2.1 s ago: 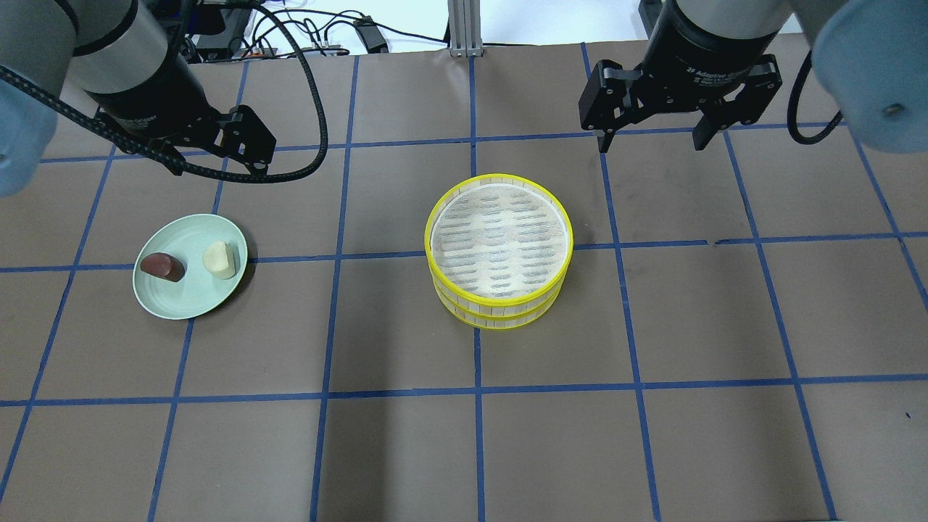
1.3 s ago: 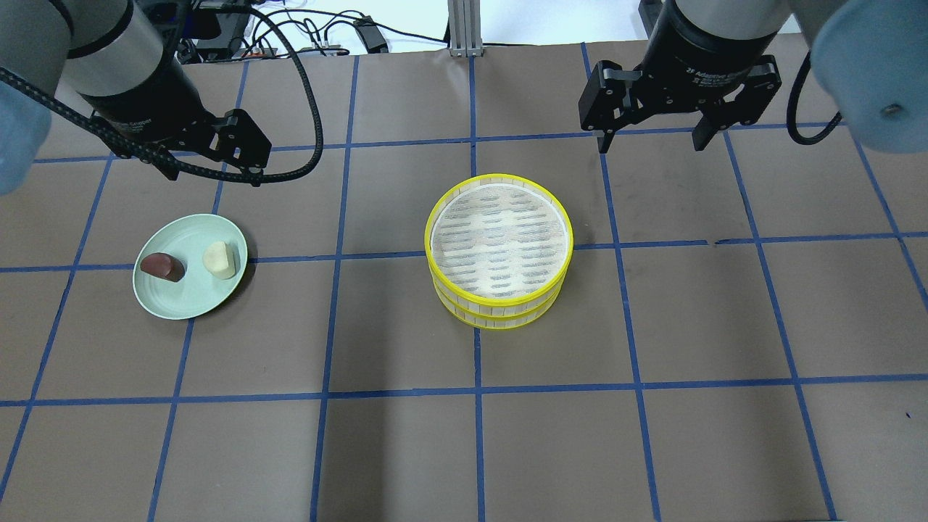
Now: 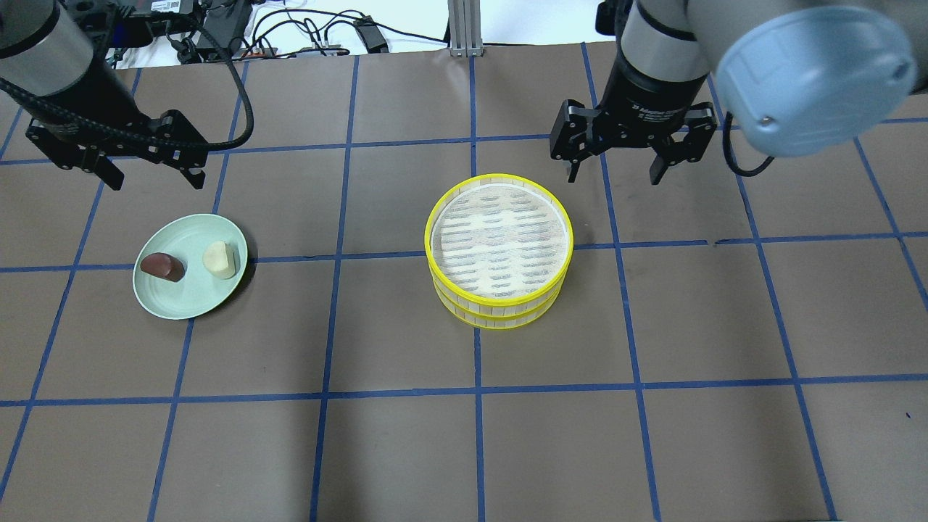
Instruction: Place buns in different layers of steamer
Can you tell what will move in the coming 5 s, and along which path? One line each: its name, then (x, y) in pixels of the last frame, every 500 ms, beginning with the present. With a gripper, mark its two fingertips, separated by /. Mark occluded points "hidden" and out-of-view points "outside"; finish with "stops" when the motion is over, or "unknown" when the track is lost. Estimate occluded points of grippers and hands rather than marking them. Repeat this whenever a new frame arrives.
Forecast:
yellow steamer upper layer: (499, 245) (499, 245) (499, 245) (498, 236) (496, 222) (510, 213) (569, 203) (619, 218) (633, 222) stops
yellow steamer base layer: (497, 262) (497, 262) (497, 262) (493, 254) (489, 244) stops
white bun: (219, 260) (219, 260) (219, 260) (219, 260) (219, 260) (219, 260) (219, 260) (213, 248) (216, 216) (296, 189) (384, 177)
robot's left gripper: (127, 186)/(202, 184) (122, 210)/(189, 204) (151, 218)/(209, 213) (173, 231)/(224, 224) (196, 241)/(241, 232) (197, 248)/(240, 240) (205, 258)/(235, 252) (210, 252)/(217, 251) (200, 206)/(206, 204) (284, 173)/(288, 171) (377, 172)/(380, 169)
robot's right gripper: (575, 175)/(650, 178) (557, 213)/(612, 215) (544, 228)/(598, 231) (556, 231)/(581, 233) (566, 228)/(572, 229) (575, 210)/(580, 211) (642, 193)/(648, 194) (692, 201)/(698, 201) (702, 203)/(707, 203) stops

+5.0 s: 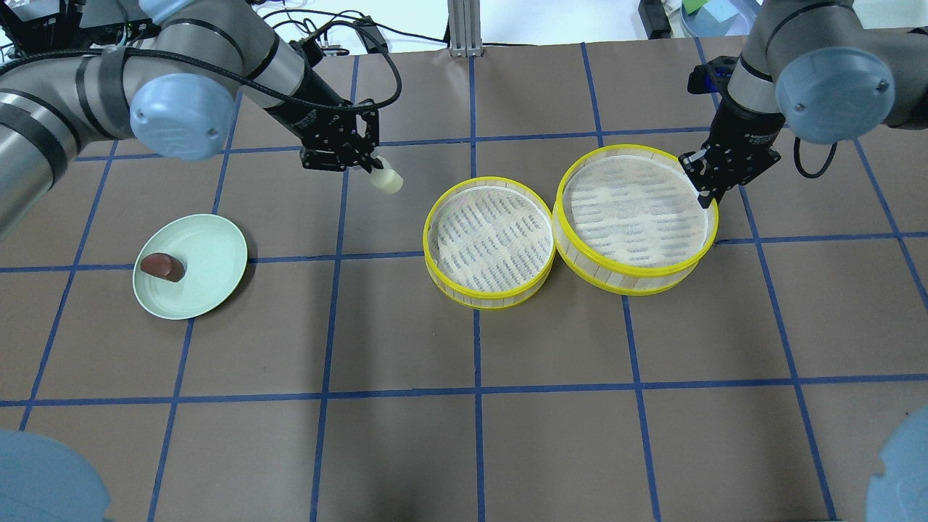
yellow steamer upper layer: (635, 220) (635, 220) (635, 220) (634, 220) (616, 219) (567, 211) (514, 201) (496, 203) (489, 211) (491, 222) (492, 223)
white bun: (384, 177) (439, 196) (469, 215) (477, 216) (473, 220) (473, 220) hidden hidden hidden hidden hidden
robot's left gripper: (377, 172)/(380, 169) (436, 193)/(440, 190) (465, 211)/(479, 202) (449, 210)/(490, 182) (397, 177)/(444, 153) (281, 153)/(331, 138) (180, 180)/(232, 178) (135, 220)/(178, 232) (146, 232)/(177, 254) (156, 241)/(183, 265) (157, 247)/(183, 271)
robot's right gripper: (704, 203)/(710, 202) (704, 203)/(709, 202) (704, 203)/(709, 202) (703, 203)/(708, 203) (689, 202)/(695, 202) (634, 203)/(640, 203) (584, 203)/(590, 204) (562, 210)/(567, 211) (557, 217)/(562, 218) (559, 226)/(565, 227) (560, 228)/(565, 228)

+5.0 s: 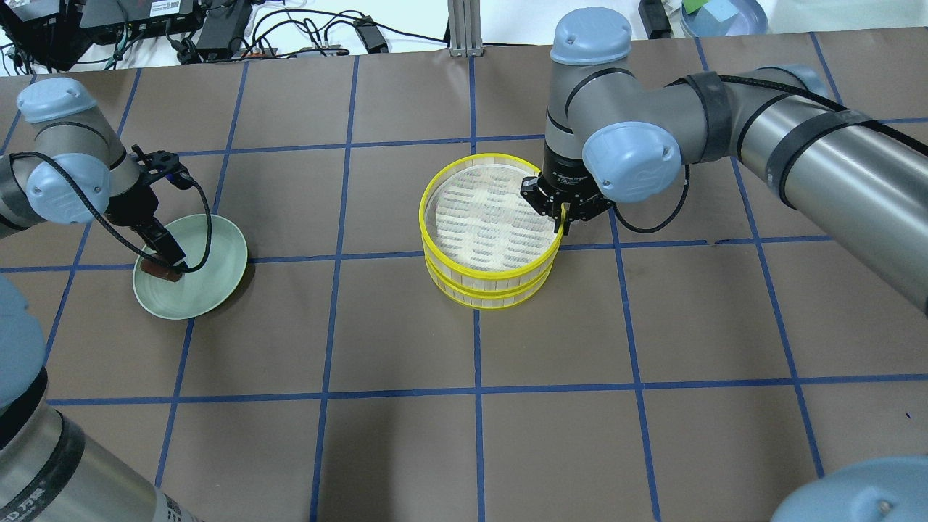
brown bun: (161, 267) (161, 267) (161, 267) (170, 260) (208, 231) (261, 203) (354, 188) (434, 191) (476, 201) (455, 211) (458, 201)
robot's left gripper: (157, 247)/(183, 271) (159, 256)/(184, 280) (160, 259)/(183, 281) (170, 265)/(179, 274) (197, 243)/(203, 249) (271, 199)/(277, 203) (361, 181)/(368, 183) (450, 188)/(458, 189) (473, 197)/(491, 196) (446, 188)/(495, 186) (353, 169)/(408, 168)
robot's right gripper: (560, 228)/(565, 228) (543, 226)/(584, 231) (544, 174)/(610, 184) (586, 117)/(668, 131) (610, 137)/(698, 146) stops

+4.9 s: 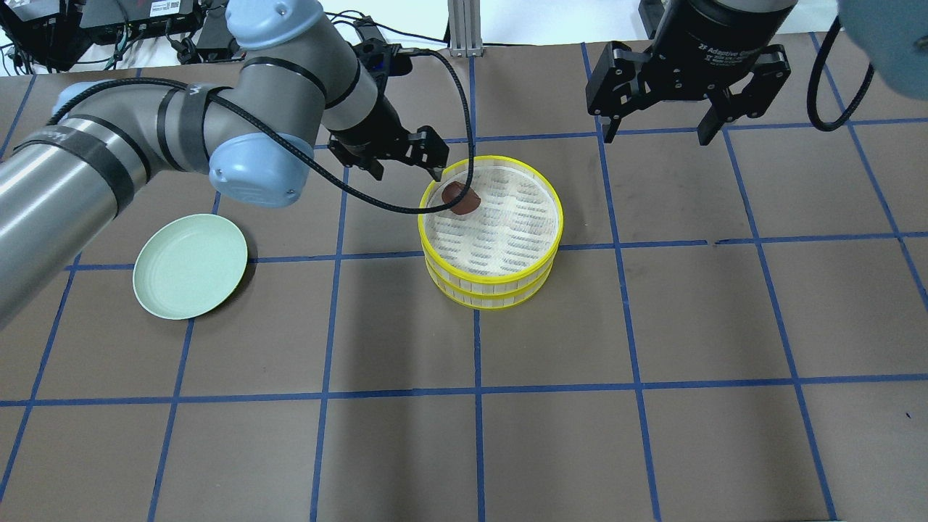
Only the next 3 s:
robot's left gripper: (387, 176)/(440, 176) (256, 151)/(318, 149) (162, 153)/(233, 154) (148, 163)/(222, 164) (150, 165)/(225, 166) (161, 164)/(235, 167) (167, 163)/(241, 167)
robot's right gripper: (610, 135)/(696, 138) (596, 162)/(677, 165) (580, 176)/(653, 181) (589, 155)/(664, 161) (605, 158)/(684, 163) stops

